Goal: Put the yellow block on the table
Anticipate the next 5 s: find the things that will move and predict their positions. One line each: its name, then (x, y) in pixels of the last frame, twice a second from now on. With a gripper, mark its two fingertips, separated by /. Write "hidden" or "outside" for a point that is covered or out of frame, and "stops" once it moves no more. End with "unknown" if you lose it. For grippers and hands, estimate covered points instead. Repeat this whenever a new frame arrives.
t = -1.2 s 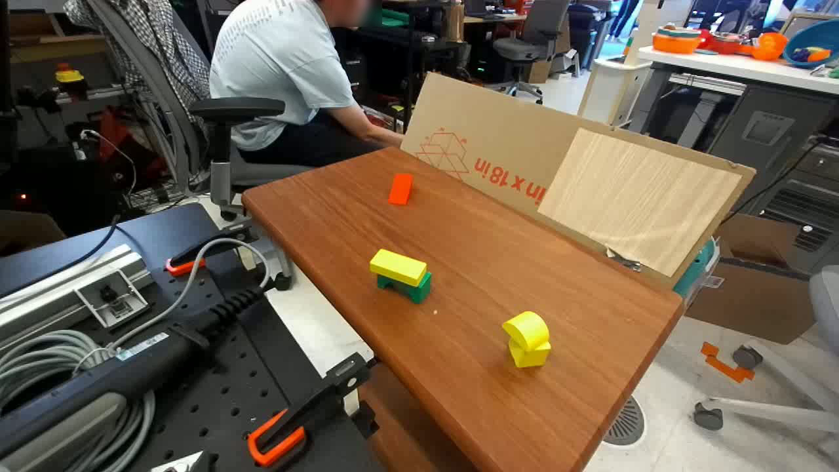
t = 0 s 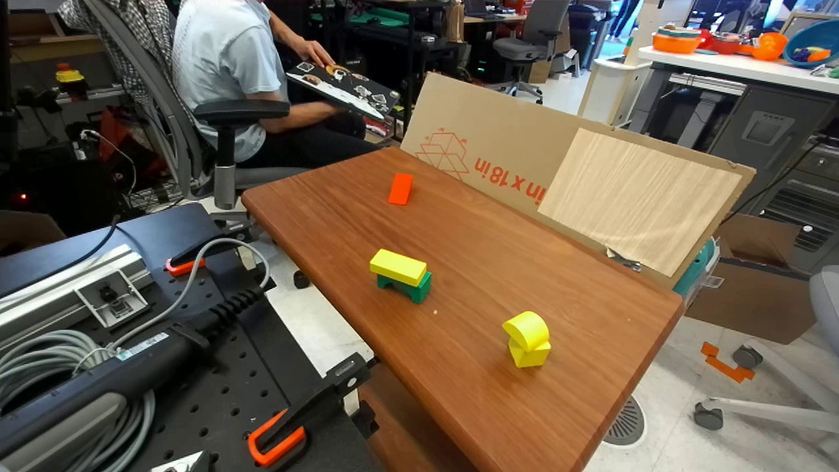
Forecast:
yellow rectangular block: (399, 267) (399, 267) (399, 267) (399, 267) (399, 267) (399, 267) (399, 267) (401, 267) (400, 261) (385, 240) (364, 222)
gripper: outside (333, 50)/(254, 50) (391, 142)/(317, 156) (412, 170)/(355, 197) (424, 204)/(378, 236) (437, 226)/(389, 261) (424, 241)/(375, 275) (420, 247)/(378, 276) (409, 259)/(391, 271) (405, 247)/(386, 258) (373, 215)/(351, 221)

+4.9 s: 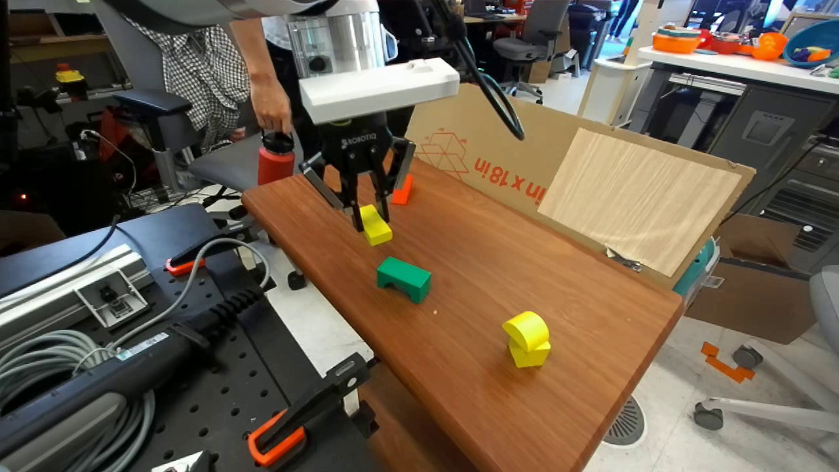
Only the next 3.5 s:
yellow rectangular block: (374, 224) (336, 217) (322, 215) (331, 208) (350, 204) stops
gripper: (382, 220)/(361, 228) (346, 211)/(325, 215) (332, 212)/(312, 215) (342, 204)/(322, 207) (364, 192)/(329, 197) (375, 173)/(321, 178) (393, 142)/(335, 135) (433, 116)/(376, 106)

